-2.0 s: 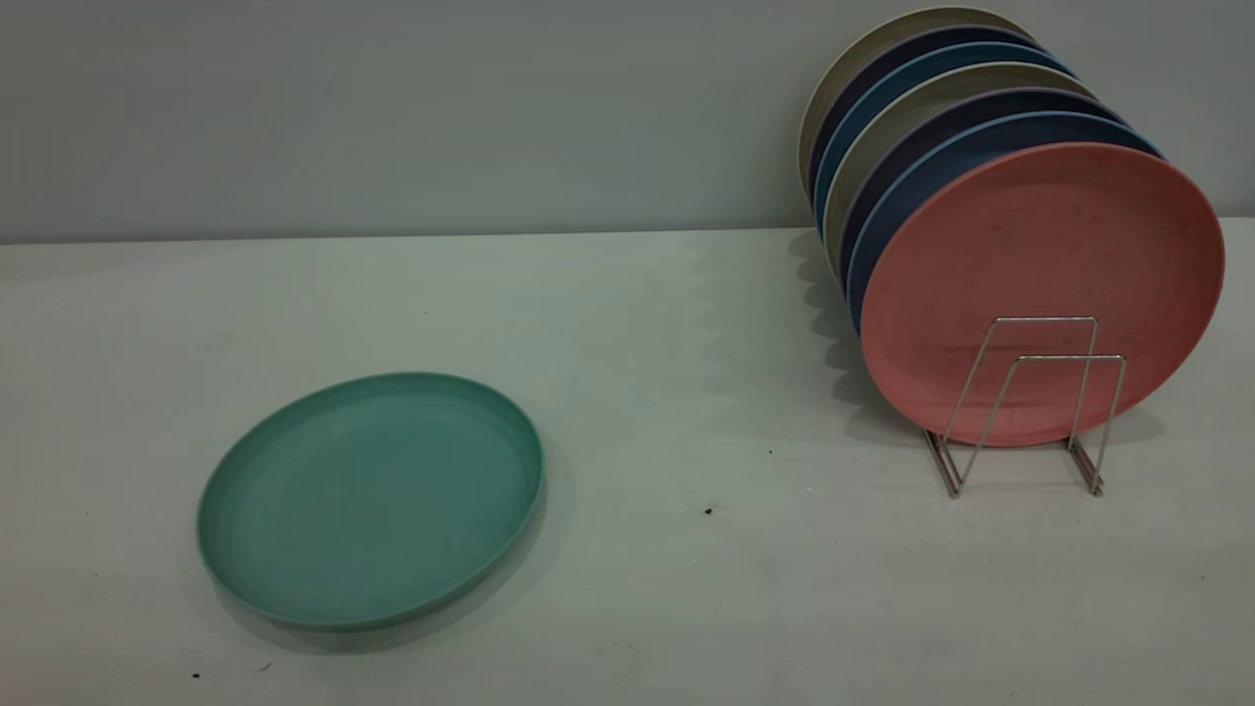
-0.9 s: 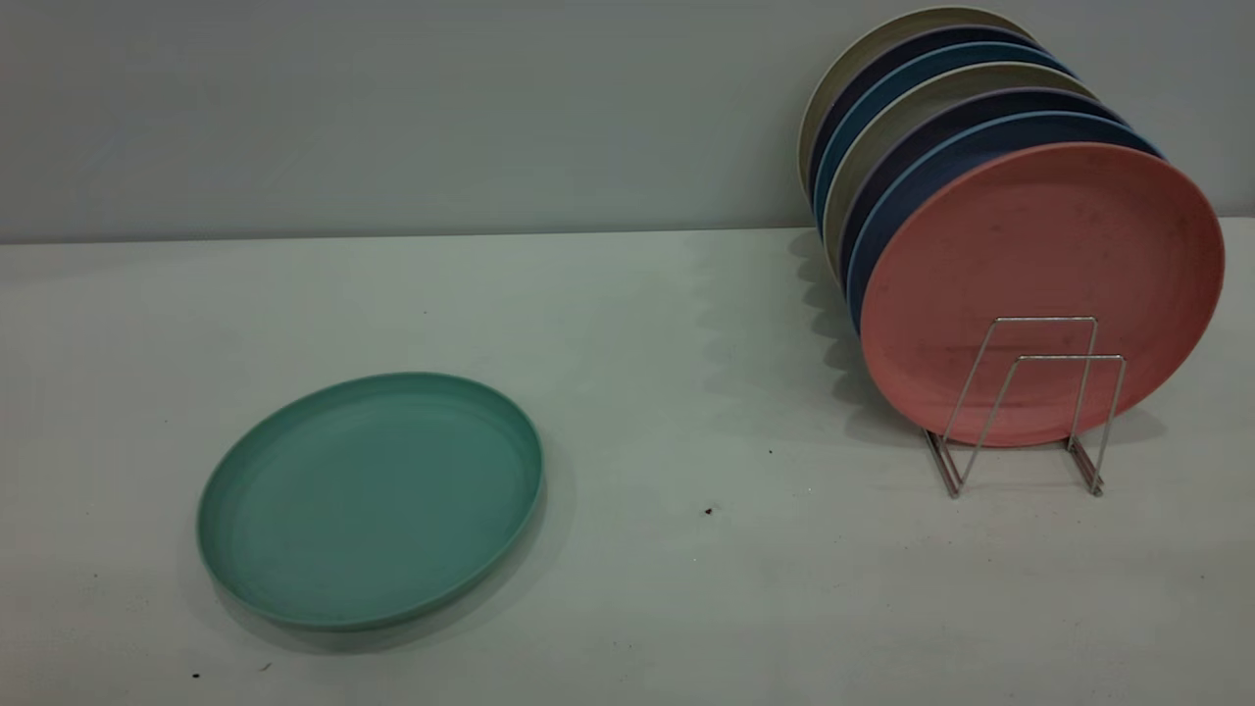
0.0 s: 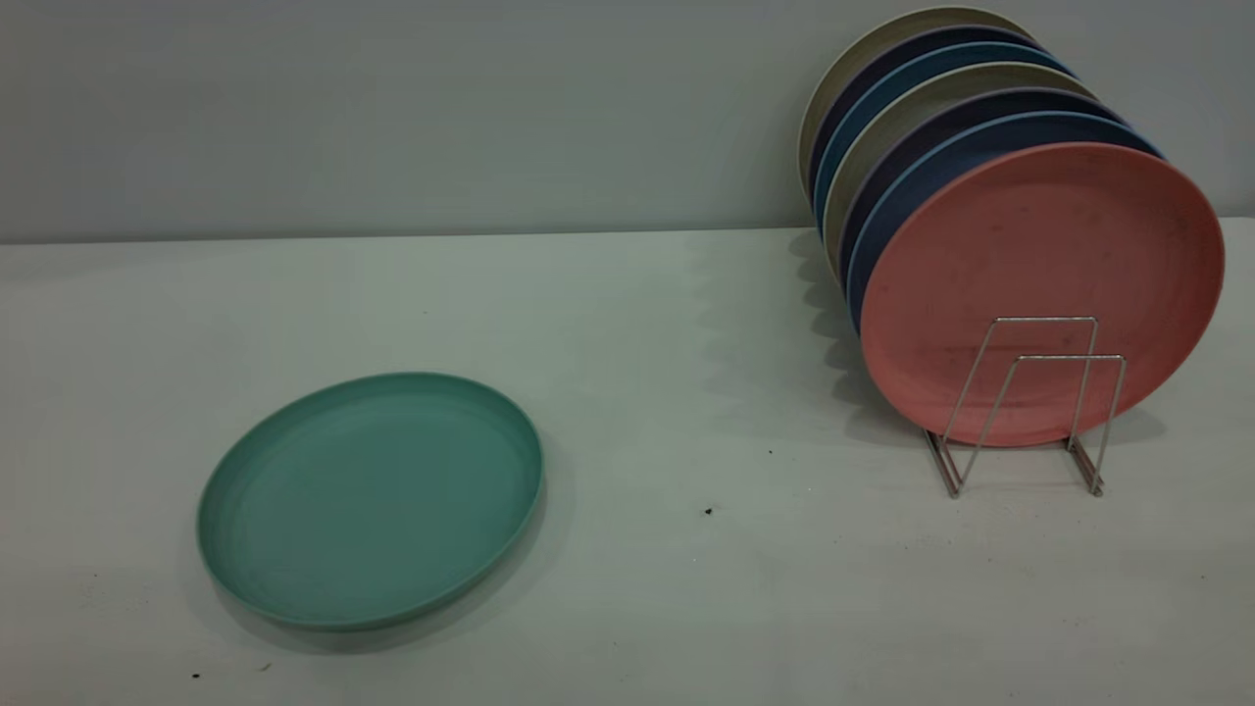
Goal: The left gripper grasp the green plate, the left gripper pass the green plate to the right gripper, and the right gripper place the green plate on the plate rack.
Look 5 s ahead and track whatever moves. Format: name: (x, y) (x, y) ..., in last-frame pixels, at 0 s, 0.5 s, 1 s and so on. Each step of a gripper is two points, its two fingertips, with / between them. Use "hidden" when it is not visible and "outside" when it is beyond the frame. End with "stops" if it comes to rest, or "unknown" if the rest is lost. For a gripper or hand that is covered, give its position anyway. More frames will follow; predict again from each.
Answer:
green plate: (371, 500) (371, 500) (371, 500) (371, 500) (371, 500) (371, 500) (371, 500) (371, 500) (376, 498) (385, 486) (396, 400)
robot's left gripper: outside outside outside outside (26, 433)/(126, 417) (130, 502)/(212, 470) (126, 526)/(203, 487) (184, 510)/(250, 475) (212, 540)/(275, 503) (236, 528)/(244, 523) (245, 401)/(247, 400)
robot's right gripper: outside outside outside outside outside outside outside outside outside outside (1211, 196)/outside

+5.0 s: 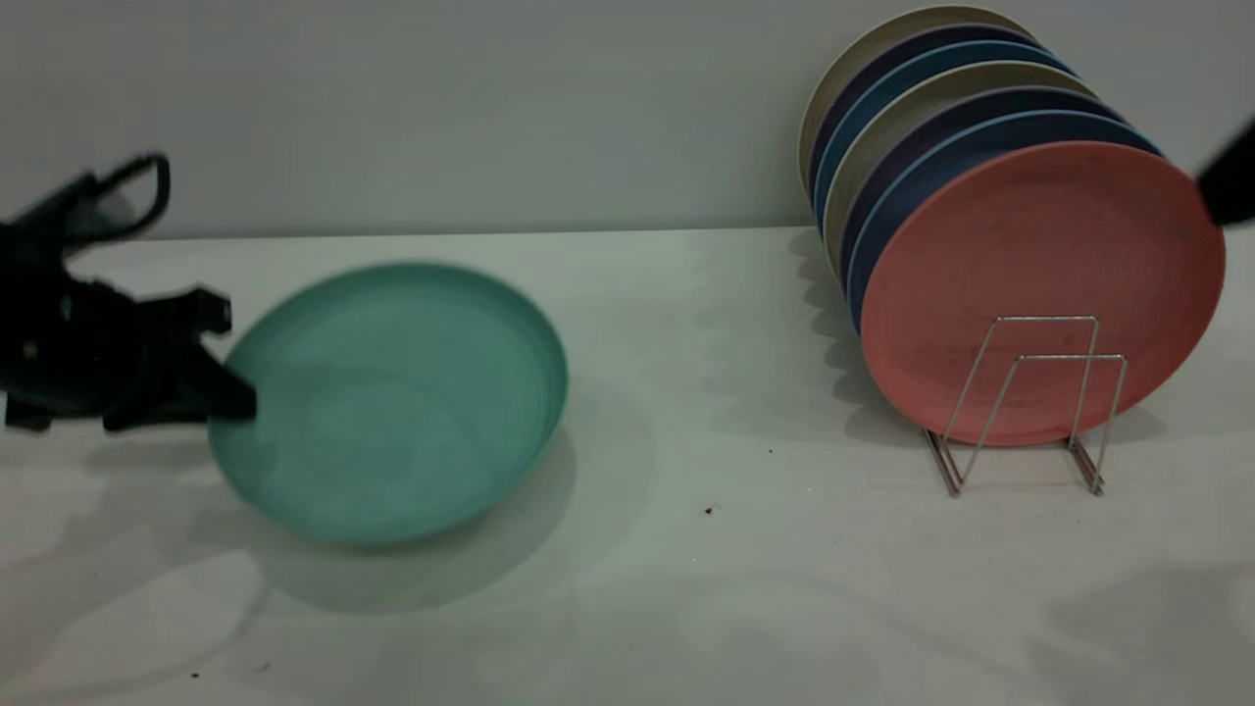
green plate: (388, 404) (485, 359) (593, 320) (688, 321) (734, 345) (744, 339) (748, 339) (762, 338) (758, 336) (785, 346) (862, 371)
robot's left gripper: (244, 416)/(246, 415) (335, 347)/(337, 347) (450, 311)/(452, 310) (526, 310)/(527, 309) (557, 325)/(558, 324) (566, 321)/(568, 320) (566, 321)/(568, 320) (575, 318)/(578, 317) (585, 313)/(598, 305) (520, 372)/(583, 339) (287, 342)/(344, 310)
robot's right gripper: (1228, 209)/outside (1004, 166)/(1050, 192) (954, 231)/(995, 259) (931, 221)/(969, 255) (937, 231)/(975, 261) (888, 309)/(927, 338) (878, 310)/(909, 332) (899, 322)/(907, 328) (897, 323)/(904, 328) (902, 328)/(909, 332) (919, 374)/(925, 376)

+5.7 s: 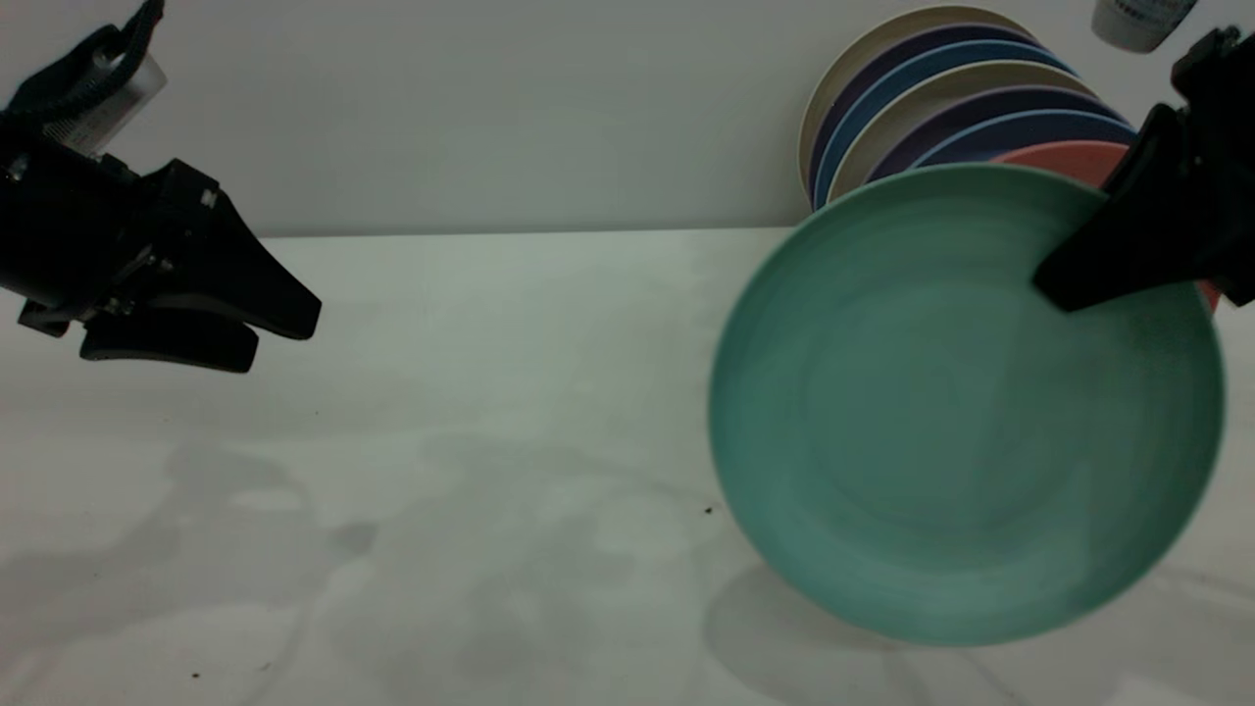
green plate: (967, 404) (1070, 311) (1135, 234) (1142, 180) (1127, 164) (1099, 168) (1081, 206) (1063, 248) (1054, 321) (1053, 333) (1053, 333)
robot's left gripper: (253, 349)/(311, 316) (252, 348)/(310, 316) (246, 351)/(305, 320) (240, 349)/(301, 320) (239, 349)/(300, 320) (239, 349)/(300, 320) (239, 349)/(300, 320) (240, 349)/(301, 319) (234, 353)/(297, 322) (99, 390)/(182, 375) outside
robot's right gripper: (1053, 286)/(1055, 278) (1181, 201)/(1180, 191) (1189, 80)/(1188, 70) (1207, 46)/(1206, 36) outside (1163, 27)/(1163, 16) (1142, 76)/(1142, 66) (1118, 128)/(1118, 112) (1112, 162)/(1119, 113) (1106, 143)/(1168, 140) outside

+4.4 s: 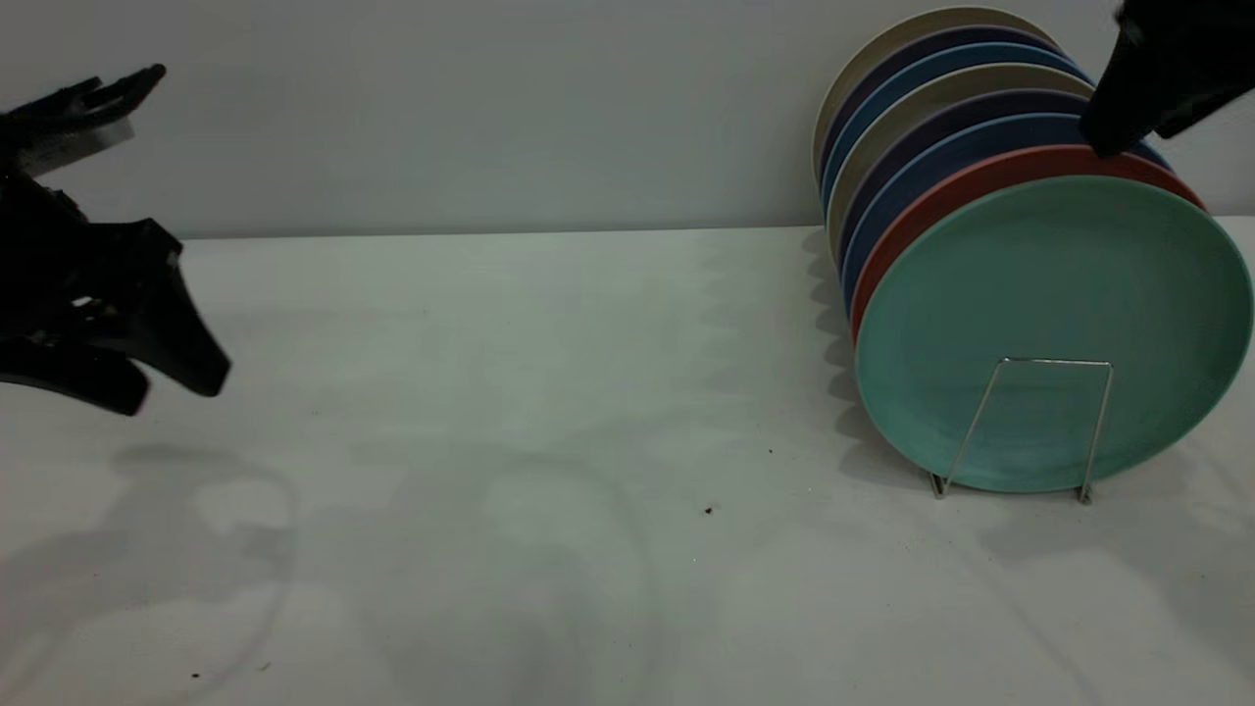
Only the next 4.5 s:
robot's left gripper: (149, 391)/(225, 372) outside outside outside outside outside outside outside outside outside
robot's right gripper: (1099, 140)/(1151, 123) (1201, 218)/outside outside outside outside outside outside outside outside outside

